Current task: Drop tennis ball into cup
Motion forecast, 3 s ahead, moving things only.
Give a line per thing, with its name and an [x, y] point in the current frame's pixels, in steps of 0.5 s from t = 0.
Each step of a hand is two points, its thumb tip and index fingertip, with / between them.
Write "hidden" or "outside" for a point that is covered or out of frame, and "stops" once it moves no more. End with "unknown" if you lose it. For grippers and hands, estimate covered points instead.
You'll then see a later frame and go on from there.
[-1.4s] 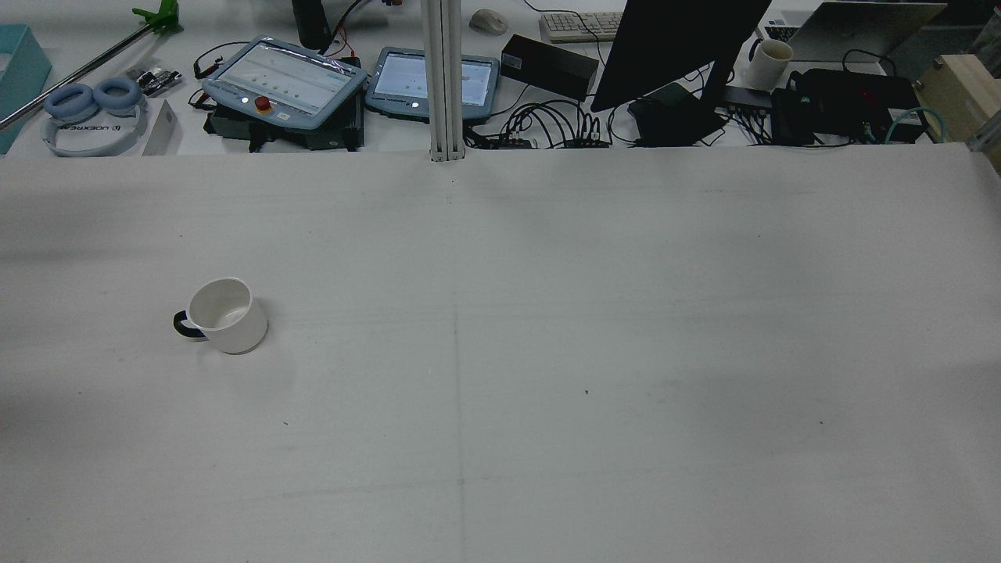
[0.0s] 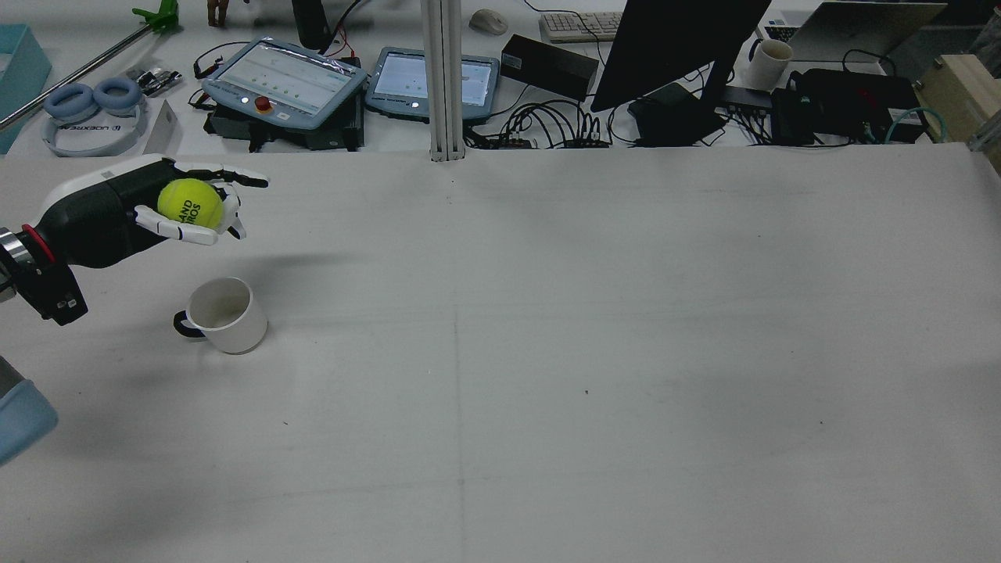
yellow tennis ball: [191, 206] [204, 250] [217, 294] [225, 322] stops
robot hand: [216, 238]/[267, 183] [213, 225]/[262, 165] [211, 213]/[257, 147] [197, 193]/[238, 124] [90, 109]/[112, 54] [30, 63]/[41, 14] outside

